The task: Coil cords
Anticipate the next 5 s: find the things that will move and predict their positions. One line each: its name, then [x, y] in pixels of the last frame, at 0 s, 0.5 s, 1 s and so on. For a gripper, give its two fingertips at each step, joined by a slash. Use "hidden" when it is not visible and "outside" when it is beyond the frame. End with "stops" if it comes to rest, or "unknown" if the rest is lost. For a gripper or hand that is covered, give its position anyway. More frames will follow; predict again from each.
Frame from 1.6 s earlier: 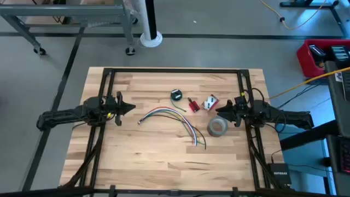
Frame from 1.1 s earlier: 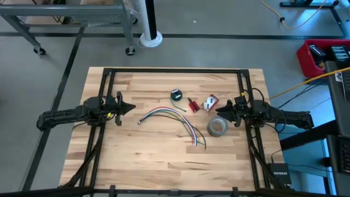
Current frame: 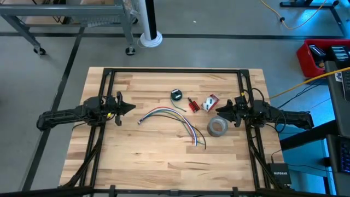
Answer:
robot's left gripper: [136, 107]/[136, 107] [136, 107]/[136, 107] [135, 101]/[135, 101] [139, 100]/[139, 100] [148, 99]/[148, 99] [153, 100]/[153, 100] [157, 96]/[160, 98] [169, 93]/[172, 94] [168, 90]/[171, 91] [167, 92]/[170, 93] [172, 92]/[175, 93]
robot's right gripper: [217, 114]/[215, 110] [217, 113]/[215, 109] [220, 101]/[218, 99] [218, 102]/[217, 102] [215, 102]/[215, 102] [215, 102]/[215, 102] [215, 102]/[215, 102] [215, 102]/[215, 102] [215, 103]/[215, 103] stops

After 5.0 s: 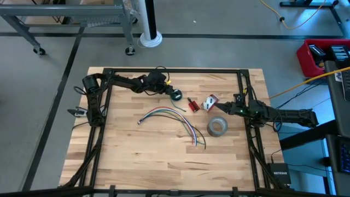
black spool of green wire: [176, 95] [178, 88] [181, 80] [182, 77] [182, 80] [183, 83] [170, 79] [185, 91] [204, 97] [208, 102] [208, 102]
robot's left gripper: [172, 92]/[175, 93] [177, 99]/[178, 100] [180, 91]/[180, 91] [178, 76]/[178, 76] [152, 80]/[152, 80] [180, 87]/[180, 87] [168, 86]/[168, 86] [184, 98]/[184, 98] [201, 101]/[201, 102] [204, 106]/[204, 106] [204, 106]/[204, 106]
robot's right gripper: [214, 105]/[214, 104] [214, 105]/[214, 104] [214, 105]/[214, 104] [214, 105]/[214, 104] [215, 102]/[215, 102] [217, 100]/[216, 99] [218, 99]/[217, 98] [219, 97]/[218, 95] [215, 101]/[214, 99] stops

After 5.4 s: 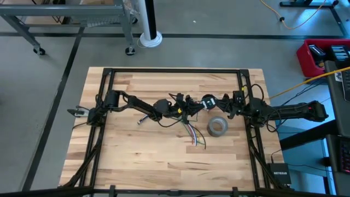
robot's left gripper: [204, 106]/[204, 106] [203, 101]/[202, 103] [199, 94]/[197, 96] [199, 96]/[197, 97] [196, 94]/[196, 96] [185, 96]/[186, 99] [186, 101]/[188, 104] [193, 107]/[195, 109] [197, 108]/[199, 110] [197, 102]/[197, 102] [204, 100]/[204, 100]

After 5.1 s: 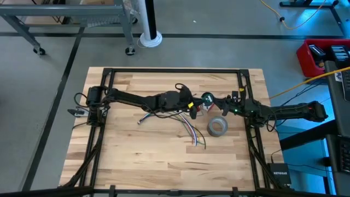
black spool of green wire: [207, 99] [209, 95] [207, 100] [206, 106] [206, 105] [209, 99] [212, 91] [215, 86] [217, 83] [216, 83] [215, 87]
robot's left gripper: [204, 102]/[204, 102] [206, 114]/[206, 114] [188, 113]/[188, 113] [183, 94]/[183, 94] [196, 94]/[196, 94] [199, 114]/[199, 114] [197, 128]/[197, 128] [188, 134]/[188, 135] [187, 132]/[187, 132] [182, 124]/[182, 125] [167, 121]/[169, 124]
robot's right gripper: [211, 99]/[211, 99] [213, 95]/[213, 95] [211, 100]/[211, 100] [209, 106]/[209, 106] [210, 107]/[211, 107] [213, 97]/[213, 97] [215, 91]/[216, 91] [218, 87]/[218, 87] [221, 82]/[221, 82] [219, 84]/[219, 84] [217, 87]/[217, 87]

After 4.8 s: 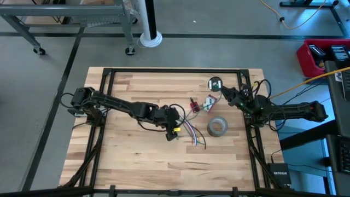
black spool of green wire: [215, 84] [215, 92] [223, 95] [214, 95] [200, 93] [185, 91] [182, 92] [183, 91] stops
robot's left gripper: [177, 123]/[178, 126] [147, 114]/[149, 117] [135, 101]/[137, 102] [132, 93]/[133, 94] [135, 97]/[135, 97] [149, 110]/[150, 111] [165, 110]/[167, 113] [181, 110]/[183, 113] [192, 111]/[194, 115] [197, 111]/[199, 115] [202, 114]/[204, 118]
robot's right gripper: [218, 85]/[218, 85] [217, 90]/[217, 90] [226, 94]/[226, 94] [229, 89]/[229, 89] [202, 92]/[202, 92] [188, 88]/[188, 88] [187, 90]/[187, 90] [188, 89]/[188, 88] stops

